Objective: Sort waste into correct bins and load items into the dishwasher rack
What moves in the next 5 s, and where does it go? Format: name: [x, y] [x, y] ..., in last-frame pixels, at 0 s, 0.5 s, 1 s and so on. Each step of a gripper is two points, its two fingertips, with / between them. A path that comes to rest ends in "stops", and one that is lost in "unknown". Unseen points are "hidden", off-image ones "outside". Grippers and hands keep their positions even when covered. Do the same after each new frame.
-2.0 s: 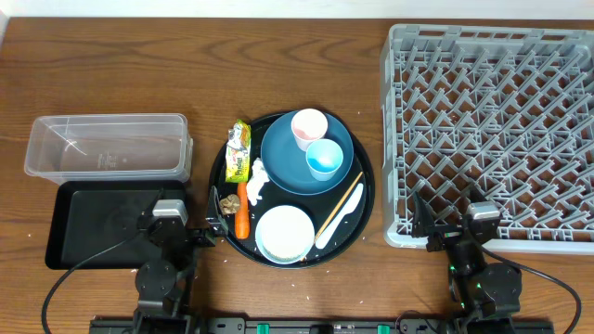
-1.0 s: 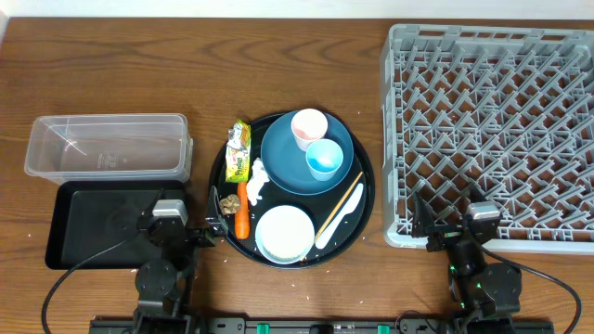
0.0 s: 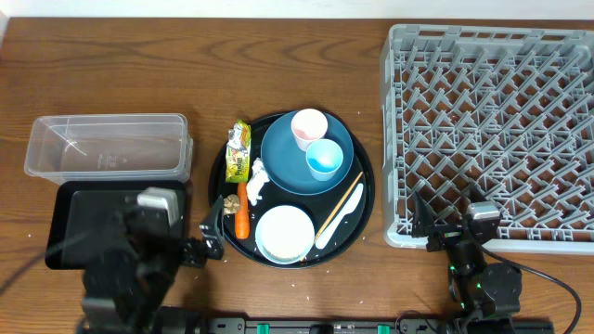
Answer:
robot's left gripper: [172, 189]/[225, 199] [194, 159]/[241, 156] [232, 163]/[257, 158] [234, 148]/[251, 145] [237, 154]/[253, 151] [243, 156]/[250, 155] [245, 158]/[246, 158] [233, 143]/[254, 140] [235, 144]/[259, 140] [241, 136]/[260, 134] [250, 132]/[252, 132]

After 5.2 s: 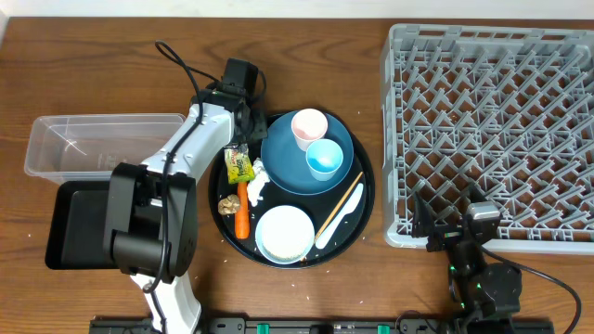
yellow snack wrapper: [238, 155] [178, 146] [142, 145] [121, 149] [100, 153] stops
robot's left gripper: [250, 133]/[251, 133] [195, 87]/[196, 87] [68, 126]/[69, 125] [70, 133]/[76, 116] [77, 136]/[90, 108] [205, 163]/[222, 155] [229, 188]/[258, 185] [240, 188]/[267, 189] [248, 191]/[274, 193] [251, 191]/[276, 193] [265, 191]/[266, 192]

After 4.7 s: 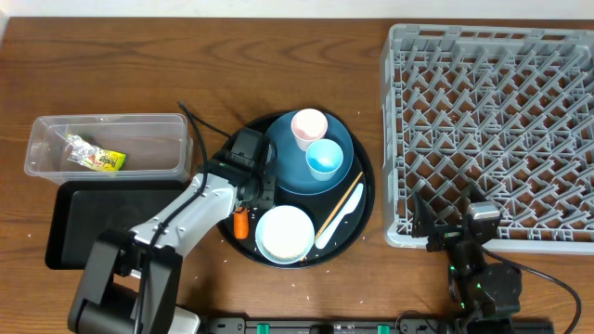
robot's left gripper: [254, 193]/[274, 195] [264, 191]/[265, 191] [208, 142]/[209, 141] [112, 151]/[119, 143] [105, 135]/[120, 117] [187, 182]/[204, 172] [220, 202]/[239, 198] [223, 207]/[241, 203] [226, 203]/[244, 199] [231, 205]/[241, 203] [234, 204]/[239, 203]

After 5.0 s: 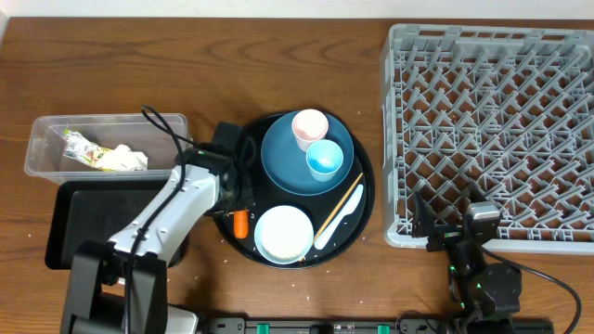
robot's left gripper: [234, 204]/[239, 203] [204, 188]/[208, 187] [111, 194]/[114, 192] [84, 228]/[86, 225] [75, 239]/[83, 225] [83, 218]/[93, 197] [176, 186]/[195, 176] [226, 202]/[247, 201] [231, 214]/[251, 213] [234, 214]/[249, 213] [239, 217]/[244, 217]

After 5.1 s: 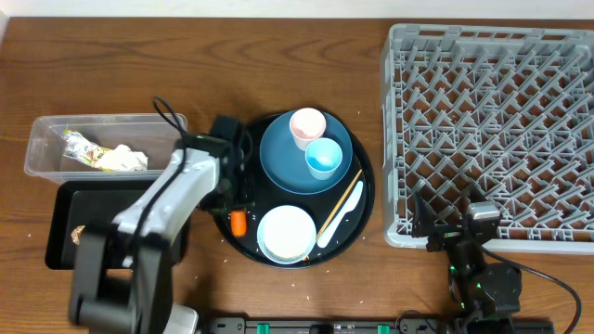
orange carrot: [238, 205] [175, 178] [98, 219] [122, 215] [119, 217] [114, 218] [114, 221] [116, 219] stops
robot's left gripper: [239, 208]/[244, 208] [175, 179]/[180, 175] [98, 219]/[100, 212] [125, 215]/[126, 209] [120, 218]/[122, 212] [115, 219]/[117, 211] [114, 225]/[117, 215] [117, 227]/[121, 209] [101, 206]/[107, 184] [213, 199]/[226, 192] [303, 219]/[316, 222]

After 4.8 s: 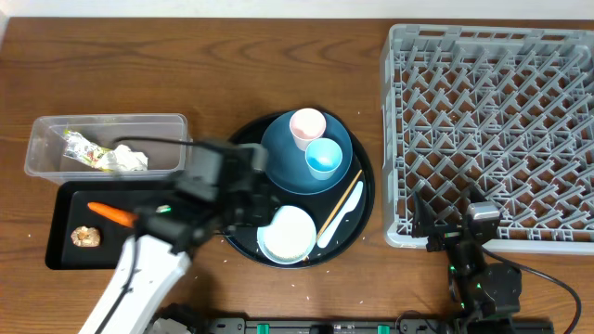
light blue bowl of rice: [287, 234] [287, 234] [287, 234] [287, 234] [287, 231] [288, 230] [283, 228] [261, 221] [238, 214] [189, 209] [140, 202]
pink cup: [307, 127] [307, 127] [307, 127] [307, 127] [307, 127] [308, 127] [309, 128] [313, 130] [318, 133] stops
wooden chopstick: [333, 214] [333, 214] [333, 214] [333, 214] [333, 214] [333, 214] [332, 215] [329, 219] [325, 223] stops
white plastic knife: [341, 214] [341, 214] [341, 214] [341, 214] [341, 214] [341, 214] [340, 215] [337, 220] [334, 225] stops
robot's left gripper: [277, 204]/[291, 206] [310, 229]/[319, 230] [315, 239]/[324, 241] [313, 239]/[322, 240] [321, 235]/[322, 235] [317, 235]/[326, 236] [316, 238]/[320, 238] [311, 235]/[312, 236] [284, 211]/[285, 211] [216, 196]/[217, 196] [156, 193]/[157, 192]

